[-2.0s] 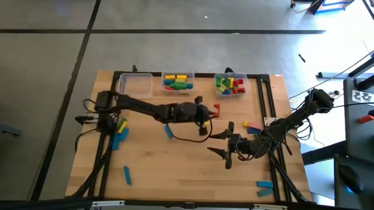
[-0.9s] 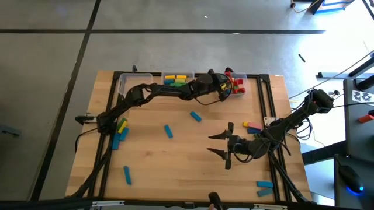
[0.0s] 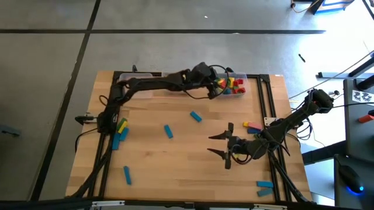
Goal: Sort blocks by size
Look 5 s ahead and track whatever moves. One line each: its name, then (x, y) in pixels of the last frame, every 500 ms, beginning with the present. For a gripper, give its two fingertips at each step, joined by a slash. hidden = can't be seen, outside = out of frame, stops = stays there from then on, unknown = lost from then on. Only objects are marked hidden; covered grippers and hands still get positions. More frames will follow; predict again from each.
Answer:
long light blue block: (196, 116) (196, 116) (196, 116) (196, 116) (196, 116) (193, 115) (186, 111) (179, 108) (179, 126) (176, 131) (175, 131)
robot's left gripper: (217, 76)/(220, 82) (197, 77)/(200, 84) (174, 106)/(175, 113) (166, 134)/(164, 141) (163, 138)/(162, 146) (164, 139)/(163, 146) (164, 139)/(163, 146) (165, 137)/(164, 144) (165, 128)/(166, 134) (166, 130)/(166, 134) (172, 129)/(172, 134)
robot's right gripper: (208, 149)/(209, 139) (208, 150)/(209, 140) (204, 139)/(206, 130) (194, 125)/(201, 115) (195, 119)/(202, 112) (196, 119)/(200, 115) (193, 116)/(195, 114) (181, 111)/(183, 107) (181, 128)/(183, 124) (180, 133)/(181, 129) (177, 133)/(179, 129)

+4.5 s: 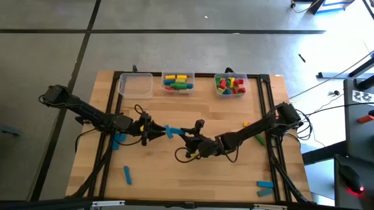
long light blue block: (176, 131) (175, 131) (174, 131) (169, 123) (149, 95) (137, 84) hidden (138, 90) stops
robot's left gripper: (166, 130)/(166, 134) (172, 129)/(172, 134) (175, 131)/(175, 133) (172, 127)/(172, 129) (149, 92)/(150, 94) (137, 82)/(139, 83) (148, 91)/(152, 95) (160, 115)/(160, 121) (166, 126)/(164, 132) (169, 128)/(167, 134) (169, 130)/(167, 136)
robot's right gripper: (180, 133)/(181, 129) (177, 133)/(179, 129) (177, 134)/(178, 129) (179, 141)/(181, 133) (184, 155)/(188, 144) (188, 157)/(192, 147) (189, 158)/(192, 148) stops

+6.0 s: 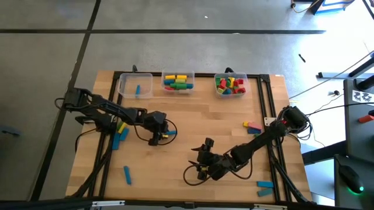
long light blue block: (169, 132) (170, 132) (171, 132) (169, 127) (166, 120) (155, 106) (142, 91) (137, 82) hidden hidden hidden
robot's left gripper: (169, 132)/(167, 139) (168, 131)/(166, 138) (169, 131)/(168, 137) (169, 131)/(169, 133) (166, 122)/(166, 124) (155, 107)/(156, 109) (141, 91)/(142, 93) (135, 83)/(138, 85) (137, 86)/(139, 87) stops

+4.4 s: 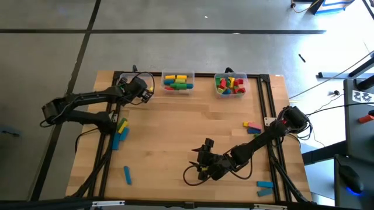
robot's left gripper: (138, 86)/(140, 87) (137, 84)/(142, 87) (147, 88)/(151, 93) (159, 105)/(161, 111) (168, 125)/(168, 132) (176, 134)/(176, 140) stops
robot's right gripper: (190, 161)/(193, 151) (190, 161)/(193, 151) (190, 161)/(193, 151) (190, 160)/(193, 149) (222, 140)/(227, 132) (248, 132)/(253, 124) (250, 130)/(255, 123) (250, 125)/(252, 121) (247, 123)/(249, 120) (233, 124)/(234, 122) (248, 128)/(253, 120)

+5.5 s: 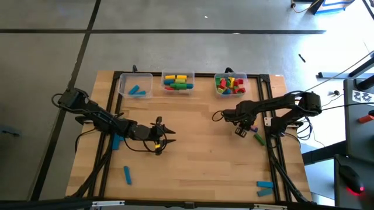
long pink block: (249, 125) (227, 130) (206, 134) (199, 136) (194, 140) (192, 142) (188, 139) (178, 123) (161, 89) hidden hidden
robot's left gripper: (176, 134)/(176, 140) (176, 134)/(176, 140) (176, 137)/(176, 144) (179, 135)/(179, 143) (185, 135)/(185, 146) (195, 139)/(195, 150) (195, 141)/(195, 146) (179, 121)/(181, 125) (159, 91)/(162, 94) (146, 83)/(150, 85) (143, 85)/(147, 87)
robot's right gripper: (247, 126)/(249, 123) (234, 126)/(236, 123) (205, 135)/(207, 131) (196, 137)/(197, 133) (193, 143)/(193, 139) (190, 144)/(190, 140) (189, 146)/(190, 141) (196, 154)/(196, 140) stops

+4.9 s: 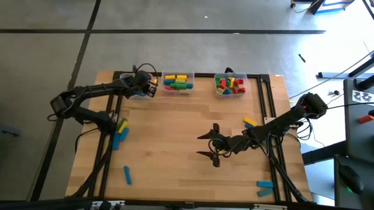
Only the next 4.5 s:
robot's left gripper: (143, 84)/(147, 86) (142, 85)/(147, 88) (147, 84)/(152, 88) (158, 96)/(161, 101) (166, 108)/(168, 114) (173, 121)/(175, 127) (178, 132)/(178, 139) stops
robot's right gripper: (197, 152)/(198, 139) (197, 152)/(198, 139) (198, 153)/(198, 140) (198, 153)/(198, 140) (198, 153)/(199, 140) (198, 153)/(199, 140) (201, 149)/(203, 137) (210, 142)/(213, 131) (220, 134)/(226, 124) (232, 129)/(239, 120)

